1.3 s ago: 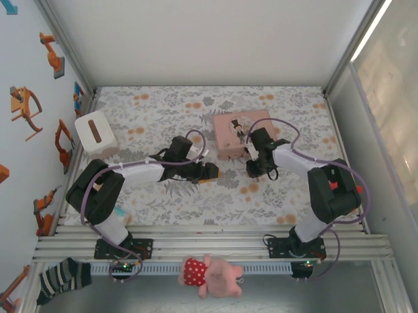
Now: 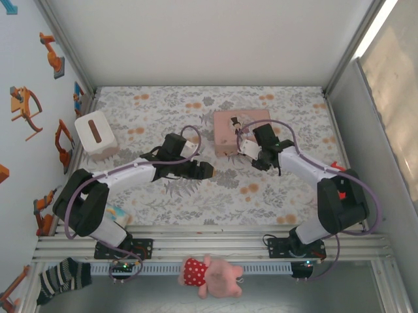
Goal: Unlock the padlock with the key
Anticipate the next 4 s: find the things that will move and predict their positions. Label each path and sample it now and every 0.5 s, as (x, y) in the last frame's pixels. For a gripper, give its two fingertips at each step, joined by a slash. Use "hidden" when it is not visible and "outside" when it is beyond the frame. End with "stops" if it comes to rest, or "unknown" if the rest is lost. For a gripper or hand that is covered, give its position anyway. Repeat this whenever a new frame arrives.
red padlock: hidden (246, 155) (246, 155) (245, 154) (238, 154) (219, 156) stops
robot's left gripper: (206, 174)/(214, 175) (205, 173)/(213, 174) (196, 168)/(206, 168) (187, 170)/(197, 170) (182, 169)/(192, 169) (178, 167)/(189, 167) (121, 152)/(145, 148) (108, 163)/(131, 159) (117, 152)/(139, 151)
robot's right gripper: (258, 162)/(261, 156) (250, 156)/(251, 150) (241, 156)/(244, 148) (264, 155)/(264, 155) (253, 155)/(253, 155) (239, 152)/(239, 151) (269, 141)/(293, 138) (281, 147)/(303, 149) (283, 146)/(306, 149)

